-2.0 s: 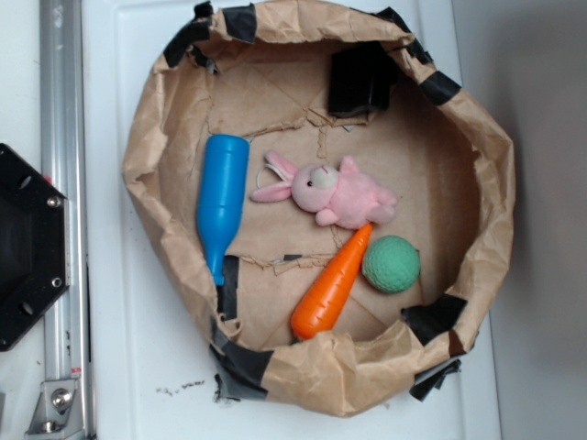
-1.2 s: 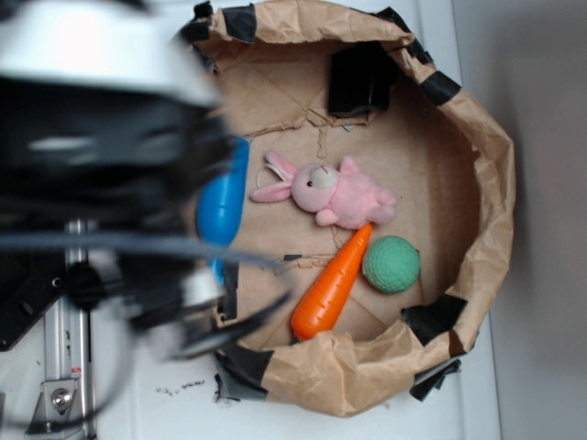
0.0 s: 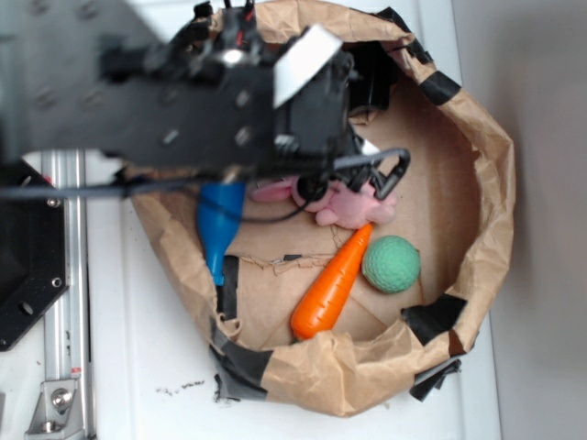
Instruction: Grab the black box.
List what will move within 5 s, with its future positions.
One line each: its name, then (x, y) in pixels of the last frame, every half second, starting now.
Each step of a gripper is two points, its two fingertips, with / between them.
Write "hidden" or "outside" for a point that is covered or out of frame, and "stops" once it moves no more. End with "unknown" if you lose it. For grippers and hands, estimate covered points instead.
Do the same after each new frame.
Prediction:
black box: (360, 82) (360, 82) (360, 82) (360, 82) hidden hidden hidden hidden hidden (344, 79) (344, 79)
robot's right gripper: (287, 107)/(357, 160) (287, 103)/(359, 153) (284, 100)/(358, 144) (300, 101)/(368, 144) (310, 81)/(374, 124) (324, 64)/(388, 107) (332, 59)/(393, 105) (342, 53)/(396, 97) (326, 75)/(377, 117) (310, 132)/(334, 155) (315, 143)/(331, 160)

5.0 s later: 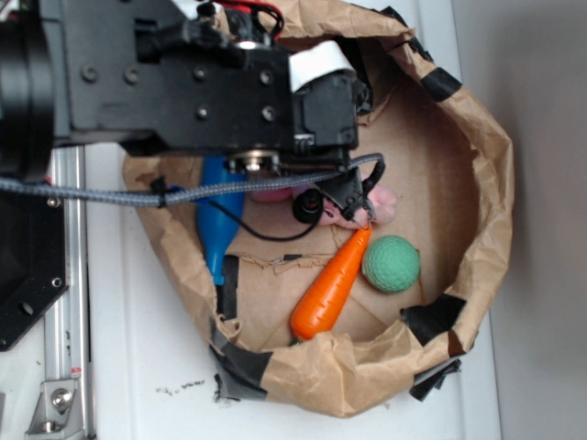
robot's right gripper: (315, 143)/(331, 160) (300, 113)/(338, 148) (299, 68)/(361, 112) (323, 52)/(387, 92) (334, 49)/(397, 90) (340, 51)/(397, 88) (328, 71)/(381, 106) (321, 168)/(344, 189) (325, 175)/(348, 202) (286, 116)/(338, 173) (302, 90)/(369, 140)

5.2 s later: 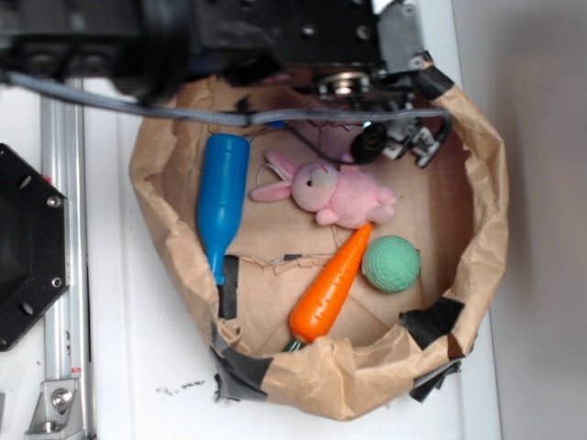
robot's right gripper: (316, 79)/(385, 125) (328, 53)/(403, 85) (336, 50)/(412, 76) (341, 57)/(416, 83) (303, 100)/(371, 136) (300, 110)/(370, 150) (300, 98)/(368, 139) (281, 78)/(350, 116) (281, 68)/(349, 104) (307, 73)/(376, 104) (322, 78)/(389, 108)

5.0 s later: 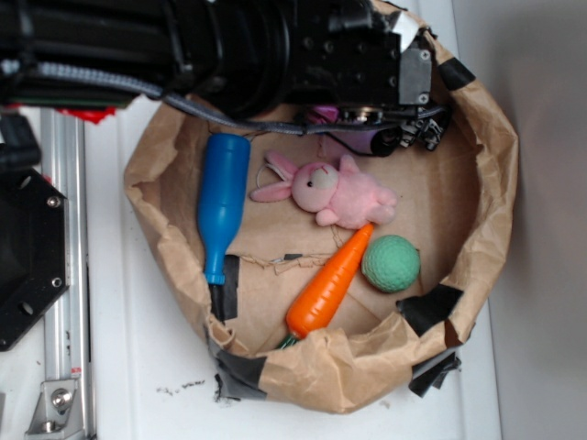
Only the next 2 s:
robot's right gripper: (322, 78)/(389, 108) (328, 87)/(382, 110) (325, 95)/(369, 115) (330, 165)/(371, 201) (302, 185)/(327, 238)

